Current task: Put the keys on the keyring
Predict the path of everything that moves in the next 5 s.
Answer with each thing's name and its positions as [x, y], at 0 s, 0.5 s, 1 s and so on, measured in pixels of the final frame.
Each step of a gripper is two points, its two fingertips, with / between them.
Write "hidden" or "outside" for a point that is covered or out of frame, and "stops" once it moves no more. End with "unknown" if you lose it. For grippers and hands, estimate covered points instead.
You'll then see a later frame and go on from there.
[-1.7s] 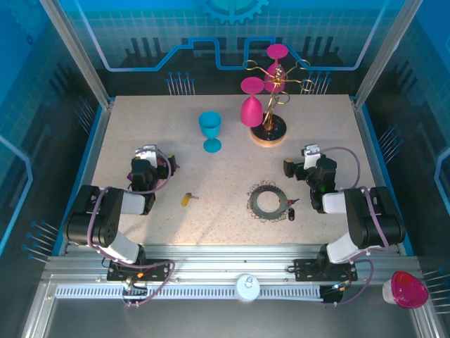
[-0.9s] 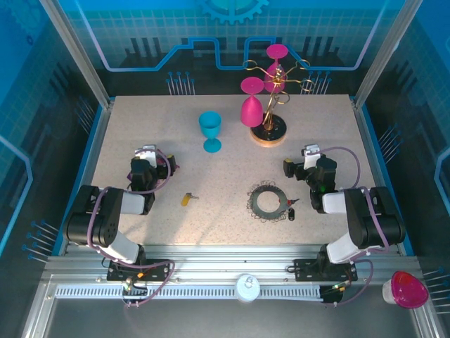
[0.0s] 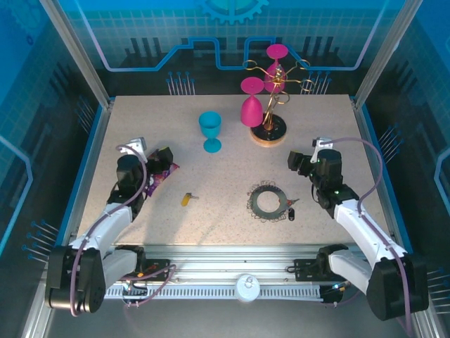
large metal keyring disc with keys: [268, 201] [268, 201] [268, 201] [268, 201] [268, 201] [263, 204] [260, 204] [256, 204] [252, 205] [247, 205] [239, 203]
robot's left gripper: [143, 153]/[166, 148] [187, 174]/[208, 173] [200, 191]/[221, 189] stops
robot's right gripper: [294, 153]/[315, 156] [284, 185]/[302, 189] [275, 189]/[293, 192] [265, 205]/[275, 203] [260, 214]/[269, 212] [249, 218]/[257, 215] [247, 204]/[257, 202] [233, 208]/[243, 206] [248, 192]/[256, 191] [254, 194]/[264, 196] [242, 189]/[244, 189]

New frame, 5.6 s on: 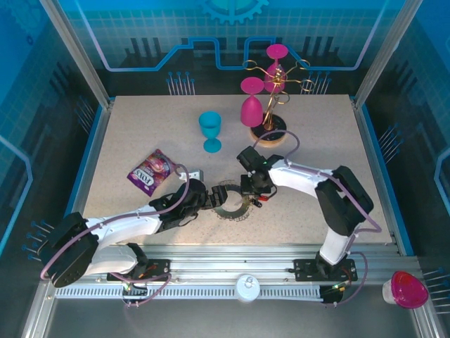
robot's left gripper: [201, 195]/[223, 191] [201, 194]/[222, 190] [196, 197]/[218, 192] [192, 198]/[212, 191] [186, 196]/[205, 188] [184, 197]/[202, 188] stops
robot's right gripper: [249, 191]/[250, 191] [258, 195]/[261, 195] [246, 190]/[252, 190] [236, 174]/[241, 169] [239, 181]/[239, 172] [236, 185]/[234, 178] [236, 187]/[235, 181] [235, 188]/[234, 184] [234, 188]/[232, 183] [232, 183]/[232, 183] [232, 179]/[232, 179]

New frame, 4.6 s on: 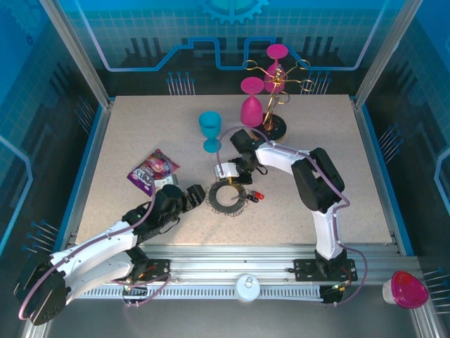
robot's left gripper: [182, 199]/[200, 190] [182, 199]/[200, 190] [182, 199]/[200, 190] [182, 199]/[200, 190] [182, 199]/[200, 190] [181, 199]/[199, 190] [181, 199]/[199, 190] [181, 201]/[200, 191] [170, 203]/[187, 191] [167, 205]/[183, 192] [167, 205]/[183, 192]
robot's right gripper: [232, 182]/[232, 182] [233, 180]/[233, 179] [234, 180]/[234, 179] [235, 180]/[235, 180] [235, 181]/[235, 179] [235, 182]/[235, 180] [233, 177]/[233, 172] [234, 194]/[238, 190] [222, 218]/[229, 214] [220, 215]/[225, 212] [222, 215]/[225, 213]

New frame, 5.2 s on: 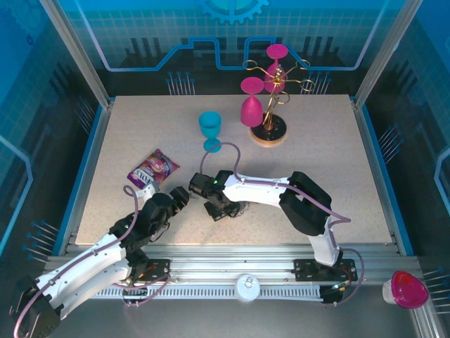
large metal keyring disc with keys: [229, 197] [228, 196] [230, 191] [233, 185] [233, 186] [233, 187] [230, 195] [227, 202] [224, 199] [224, 196] [229, 196]
robot's left gripper: [167, 204]/[183, 192] [167, 204]/[182, 191] [167, 191]/[188, 185] [168, 161]/[191, 162] [181, 135]/[202, 146] [200, 148]/[209, 160] [218, 167]/[220, 177] [223, 179]/[224, 188] [223, 186]/[223, 188] stops
robot's right gripper: [222, 214]/[224, 213] [225, 214]/[225, 213] [227, 203]/[227, 202] [235, 177]/[236, 177] [244, 161]/[244, 161] [240, 169]/[240, 169] [233, 179]/[233, 178] [228, 184]/[229, 184] [224, 186]/[224, 186] [230, 185]/[231, 175] [228, 188]/[228, 181]

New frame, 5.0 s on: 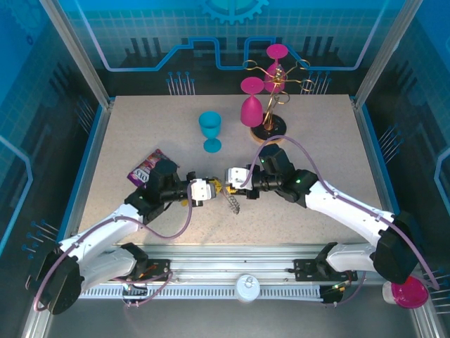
large metal keyring disc with keys: [229, 196] [226, 205] [222, 198] [226, 202] [229, 204] [230, 205] [222, 197] [200, 177] [170, 162] [162, 163] [161, 162]
robot's left gripper: [221, 186]/[221, 187] [220, 190]/[220, 190] [221, 190]/[221, 190] [221, 190]/[221, 190] [222, 187]/[222, 192] [222, 189]/[222, 190] [220, 187]/[220, 187] [196, 163]/[196, 163] [159, 149]/[160, 149] [151, 148]/[151, 148] [150, 147]/[150, 147]
robot's right gripper: [228, 188]/[228, 180] [230, 191]/[230, 186] [226, 192]/[226, 187] [224, 192]/[224, 189] [224, 191]/[224, 191] [224, 190]/[224, 190] [238, 182]/[242, 171] [238, 173]/[243, 168] [207, 189]/[214, 188] [191, 193]/[198, 194] [186, 192]/[192, 193]

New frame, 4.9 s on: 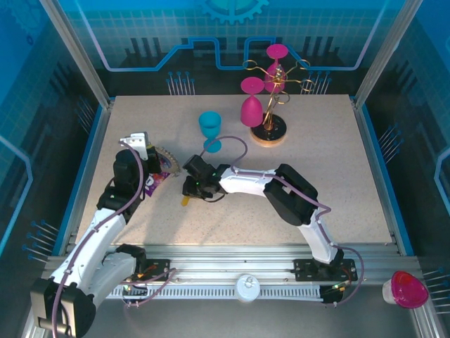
large metal keyring disc with keys: [161, 163] [159, 161] [158, 163] [186, 177] [214, 191] [216, 194] stops
key with yellow tag: [188, 199] [186, 199] [186, 198] [221, 206] [257, 215] [252, 208] [249, 210] stops
robot's left gripper: [150, 147]/[150, 147] [150, 146]/[150, 146] [150, 146]/[150, 146] [164, 150]/[164, 150] [208, 174]/[208, 174] [214, 184]/[214, 184] stops
robot's right gripper: [187, 192]/[193, 193] [185, 193]/[189, 194] [188, 194]/[188, 194] [234, 192]/[234, 191] [264, 212]/[264, 212] [254, 210]/[254, 210] [250, 208]/[251, 208] [249, 206]/[251, 205] stops

